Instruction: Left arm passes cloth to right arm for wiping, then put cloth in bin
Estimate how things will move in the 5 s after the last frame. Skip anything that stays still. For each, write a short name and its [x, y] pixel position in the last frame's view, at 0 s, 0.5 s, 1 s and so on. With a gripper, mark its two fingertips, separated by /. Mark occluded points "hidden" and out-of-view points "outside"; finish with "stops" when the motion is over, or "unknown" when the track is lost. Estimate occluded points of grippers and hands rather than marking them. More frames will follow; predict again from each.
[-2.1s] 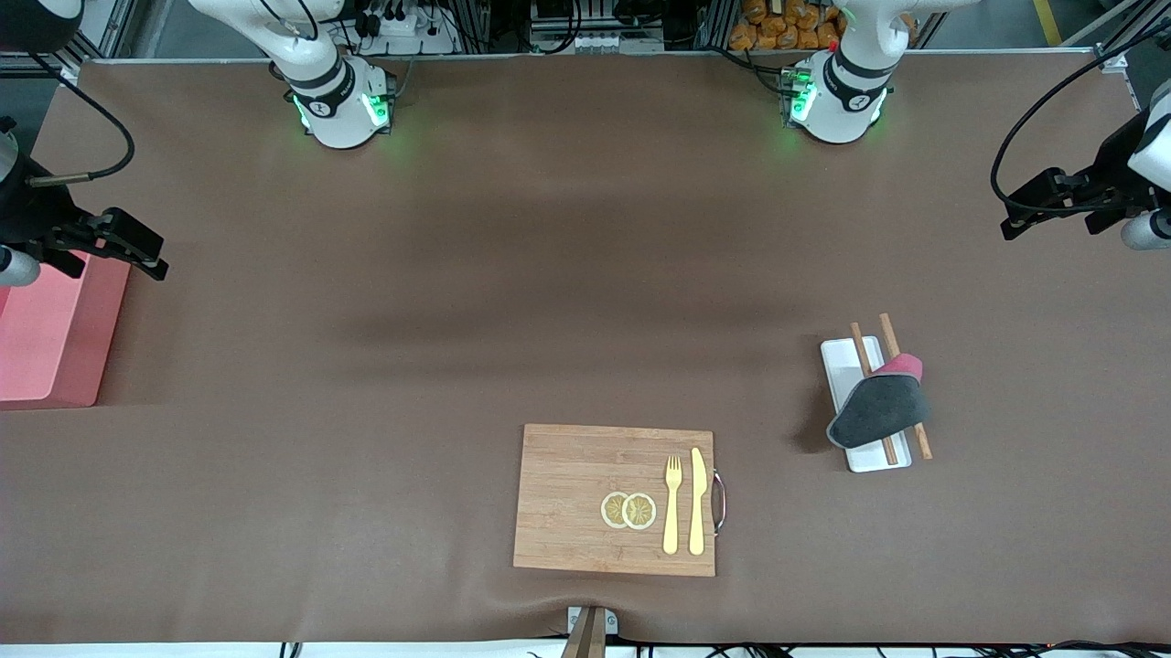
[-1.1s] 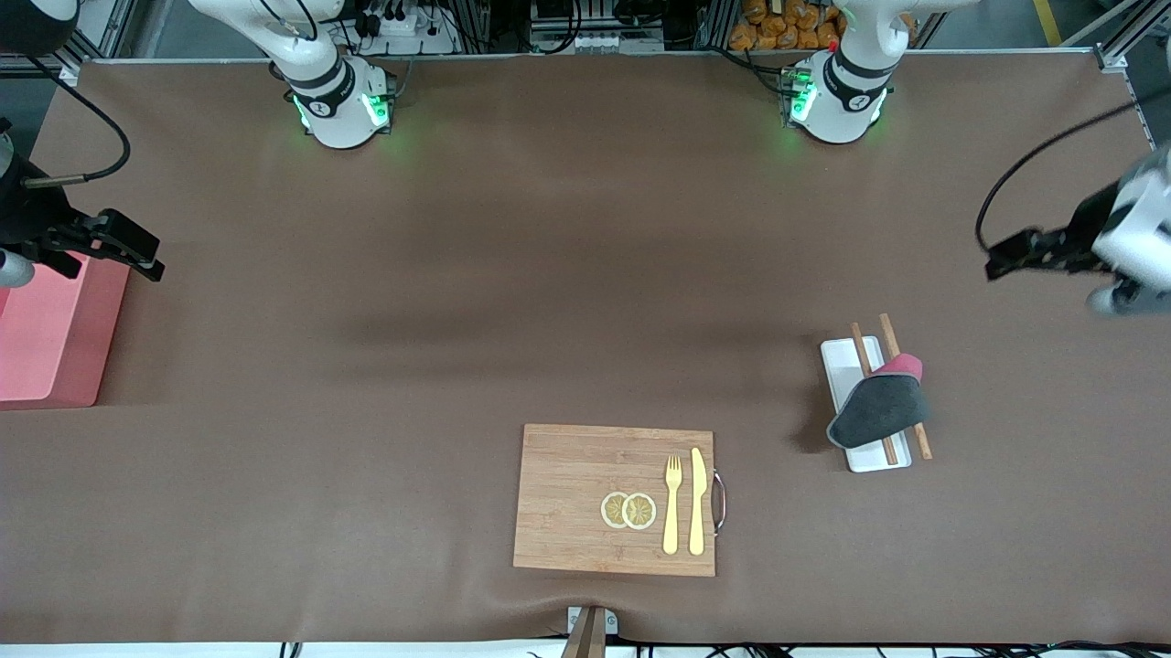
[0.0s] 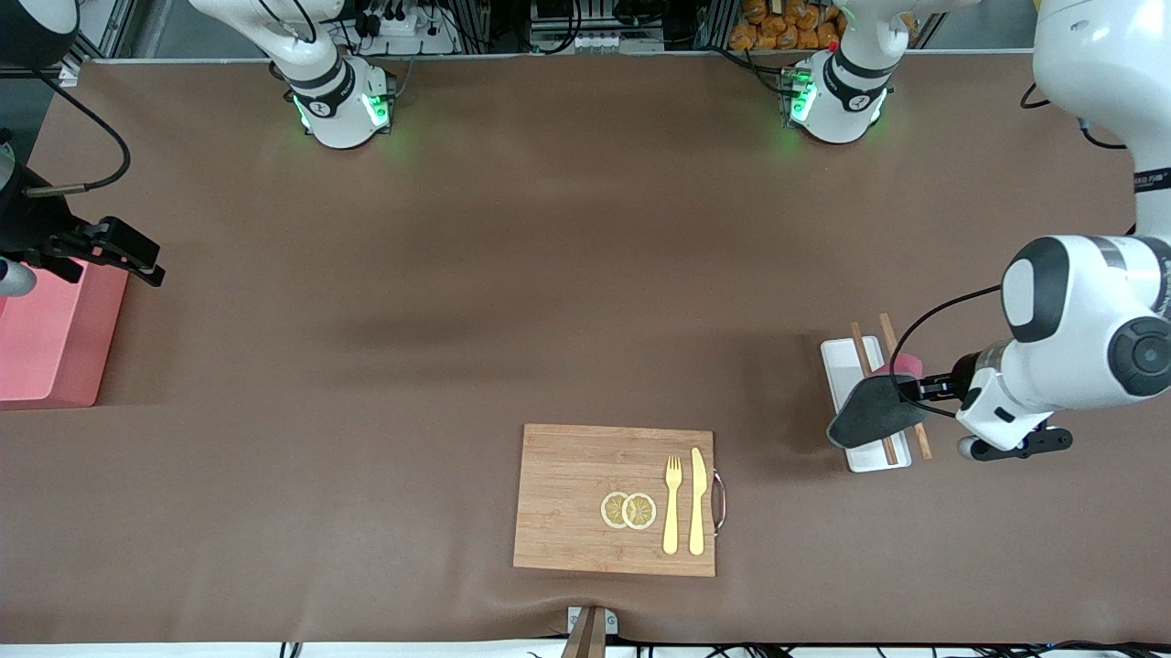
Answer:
grey and pink cloth: [880, 404] [880, 404] [880, 404] [879, 404] [880, 404] [882, 404] [885, 399] [880, 387] [813, 357] [691, 315] [563, 322]
robot's left gripper: [904, 394]/[954, 386] [890, 400]/[931, 391] [893, 400]/[927, 394] [896, 400]/[918, 395] [902, 400]/[915, 397] [910, 400]/[913, 399] [911, 401]/[914, 401] [904, 382]/[907, 381] [832, 348]/[835, 347] [705, 298]/[708, 297] [575, 302]/[576, 300]
robot's right gripper: [82, 276]/[157, 279] [81, 276]/[156, 279] [79, 277]/[154, 280] [76, 277]/[151, 281] [72, 277]/[147, 282] [73, 278]/[148, 283] [78, 282]/[150, 287] [93, 277]/[159, 291] [190, 248]/[236, 283] [297, 232]/[326, 283] [378, 250]/[400, 307]

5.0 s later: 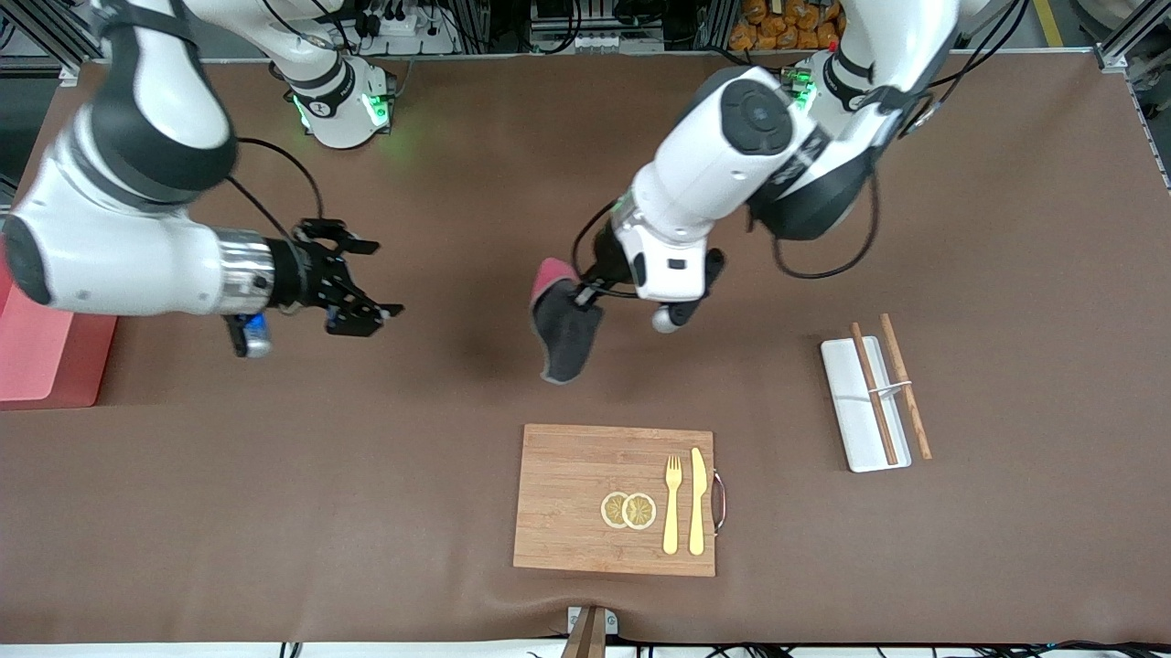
grey and pink cloth: [564, 322] [495, 325] [490, 312] [479, 316] [460, 332] [441, 347] [418, 372] [344, 382] [236, 379] [164, 380] [230, 395]
robot's left gripper: [576, 301]/[578, 299] [504, 305]/[505, 303] [492, 309]/[492, 306] [494, 312]/[494, 310] [497, 320]/[499, 312] [546, 357]/[565, 314] [681, 353]/[723, 313] [812, 333]/[868, 307] [899, 319]/[961, 299] [959, 287]/[1031, 271] [997, 261]/[1071, 245]
robot's right gripper: [376, 250]/[398, 307] [446, 274]/[463, 331] [477, 284]/[491, 338] [497, 303]/[500, 314] [491, 311]/[493, 316] [461, 330]/[463, 335] [402, 382]/[404, 386] [327, 384]/[330, 386] [224, 377]/[227, 378] [137, 387]/[141, 388] [219, 399]/[223, 402]

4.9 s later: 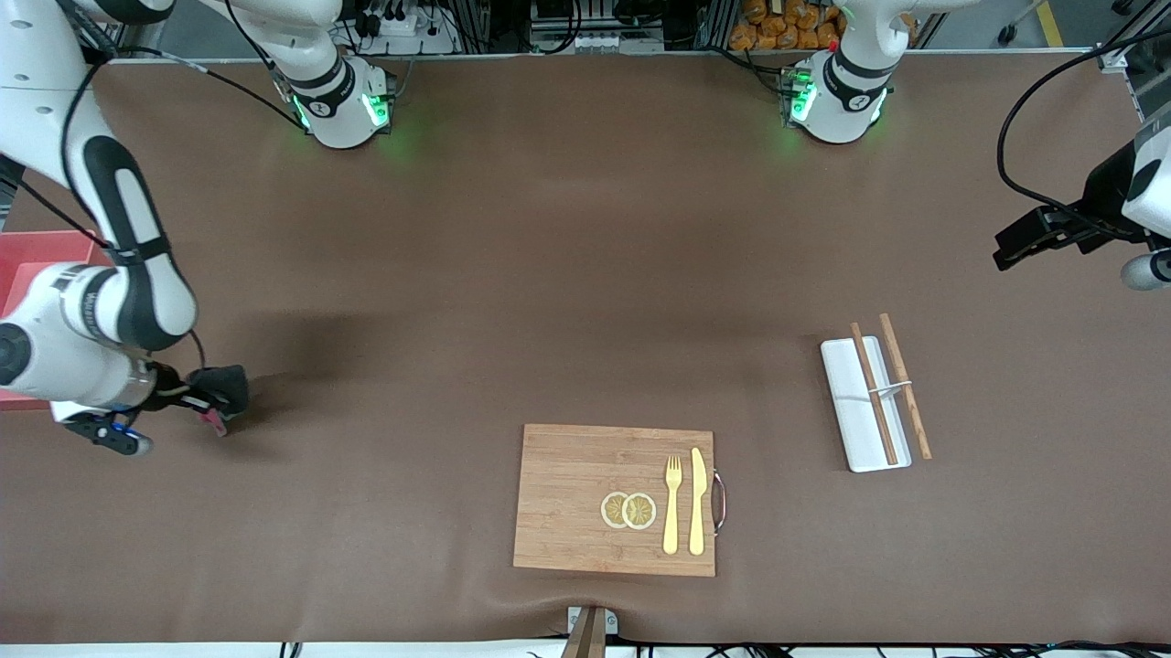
grey and pink cloth: [220, 395] [285, 393] [350, 392] [314, 383] [161, 357] [39, 320] [7, 308] [24, 318] stops
robot's left gripper: [1000, 264]/[1075, 248] [992, 258]/[1065, 243] [979, 264]/[1052, 250] stops
robot's right gripper: [205, 399]/[209, 401] [274, 397]/[277, 400] [356, 391]/[358, 395] [321, 383]/[325, 387] [158, 367]/[163, 369] [5, 314]/[11, 315] outside outside/[1, 330] outside outside/[11, 317] [38, 339]/[99, 342]

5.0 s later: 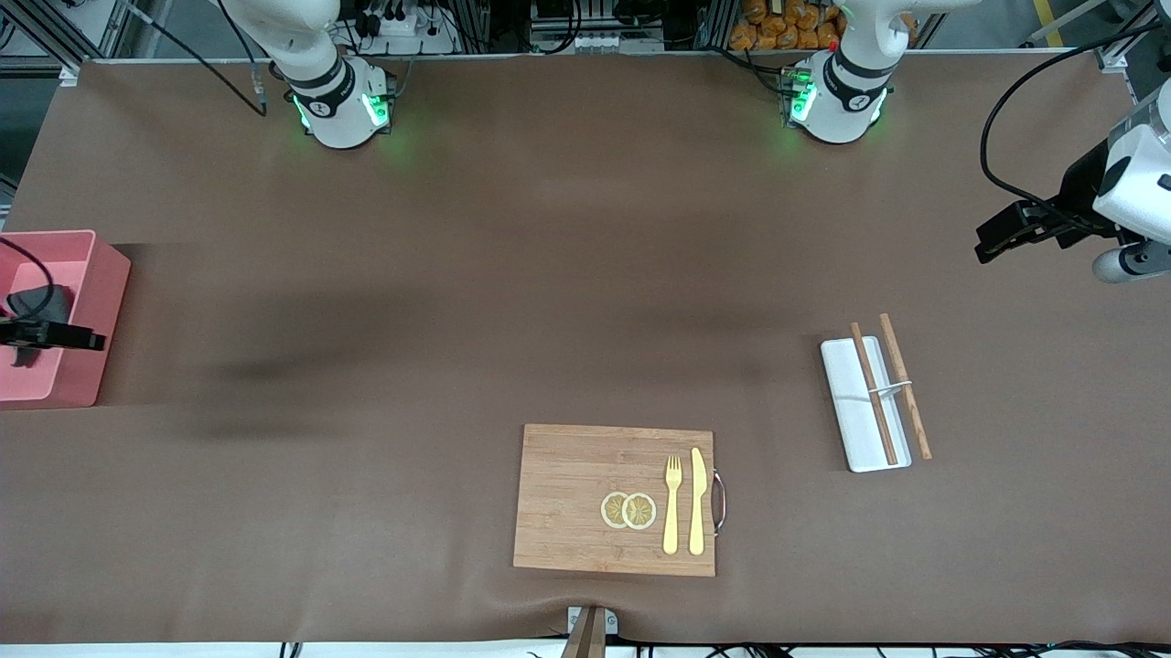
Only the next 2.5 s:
robot's right gripper: [37, 338]/[97, 342] [140, 338]/[203, 347] [120, 283]/[188, 297] [89, 276]/[158, 290] [82, 268]/[153, 281] [82, 261]/[154, 274]

